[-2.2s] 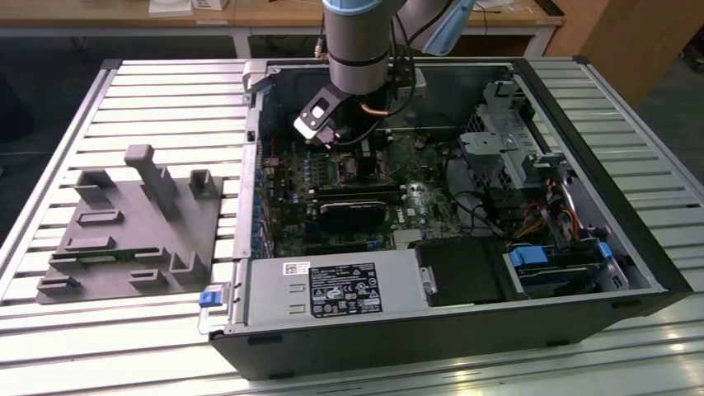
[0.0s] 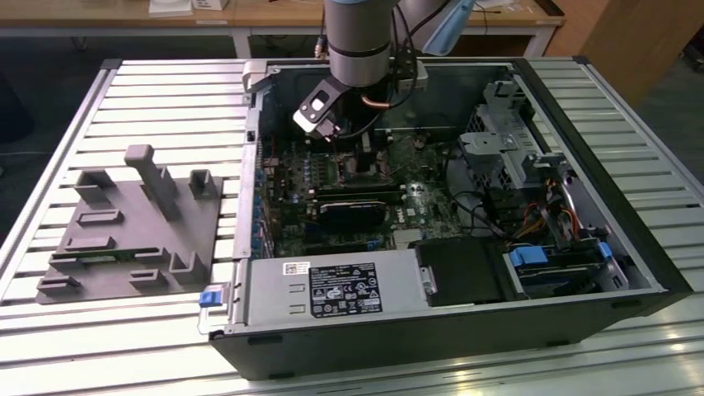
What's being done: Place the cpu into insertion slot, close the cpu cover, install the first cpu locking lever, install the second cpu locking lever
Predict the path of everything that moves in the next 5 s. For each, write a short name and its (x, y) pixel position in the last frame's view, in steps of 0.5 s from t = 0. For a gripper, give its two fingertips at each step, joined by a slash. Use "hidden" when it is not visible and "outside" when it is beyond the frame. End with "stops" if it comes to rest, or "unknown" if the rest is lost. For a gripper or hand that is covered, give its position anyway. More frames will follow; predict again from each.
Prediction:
gripper: (364, 180)/(361, 164) (364, 176)/(362, 168) (363, 172)/(363, 172) (361, 173)/(361, 172) (360, 173)/(360, 172) (363, 172)/(363, 172) (363, 172)/(363, 171) (364, 168)/(364, 168) (364, 165)/(364, 165) (364, 161)/(364, 160) (365, 157)/(365, 157)

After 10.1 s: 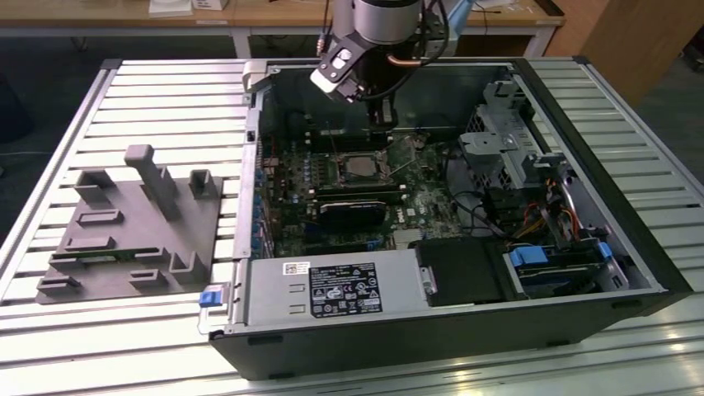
gripper: (377, 149)/(377, 149) (382, 148)/(382, 148) (389, 148)/(389, 148) (395, 148)/(395, 147) (402, 147)/(402, 147) (411, 146)/(411, 146) (419, 146)/(419, 146) (426, 145)/(426, 145) (427, 145)/(427, 145) (426, 148)/(426, 148) (425, 152)/(425, 152)

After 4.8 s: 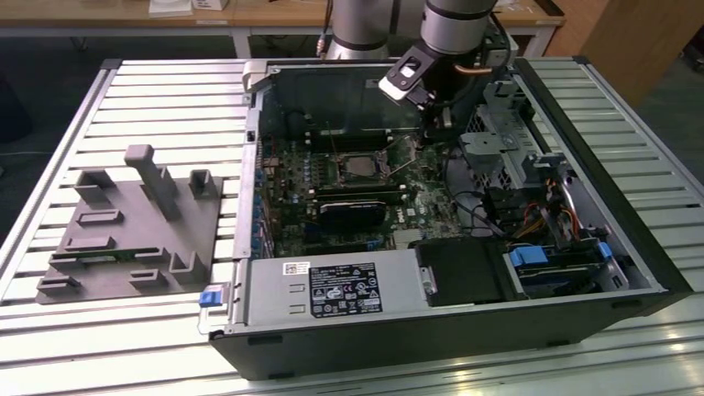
gripper: (425, 150)/(425, 150) (424, 154)/(424, 154) (424, 157)/(423, 157) (423, 158)/(423, 158) (423, 158)/(423, 158) (422, 158)/(422, 158) (420, 158)/(420, 158) (419, 158)/(419, 158) (418, 159)/(417, 158) stops

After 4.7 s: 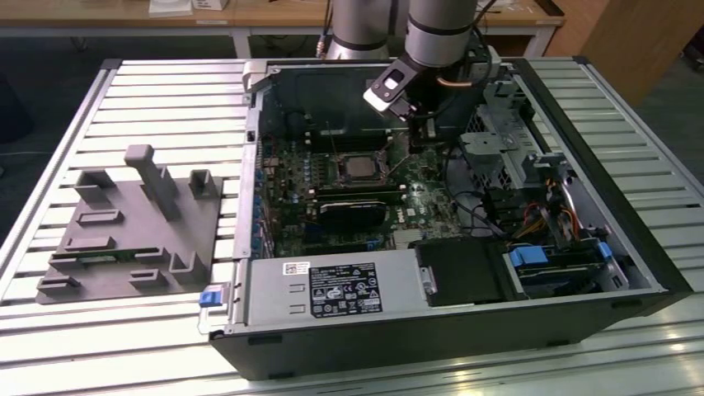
metal CPU locking lever: (398, 165) (396, 164) (394, 163) (392, 162) (389, 161) (387, 161) stops
gripper: (415, 159)/(414, 158) (411, 159)/(411, 159) (407, 159)/(407, 159) (403, 160)/(403, 159) (398, 160)/(398, 160) (393, 160)/(393, 160) (391, 160)/(391, 160) (391, 160)/(391, 160) (385, 161)/(385, 161) stops

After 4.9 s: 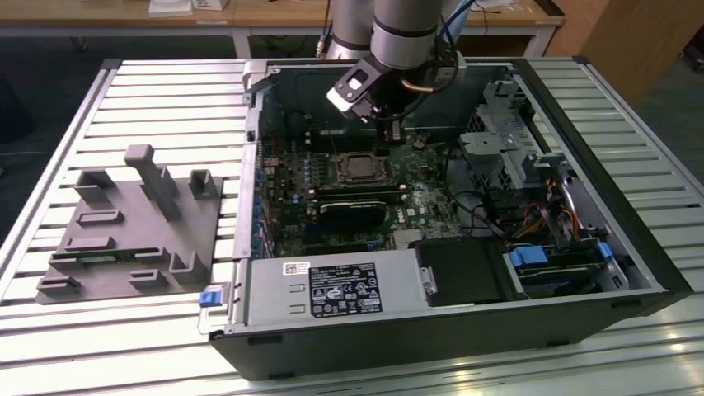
gripper: (382, 162)/(382, 162) (378, 165)/(378, 165) (370, 166)/(370, 166) (365, 167)/(365, 167) stops

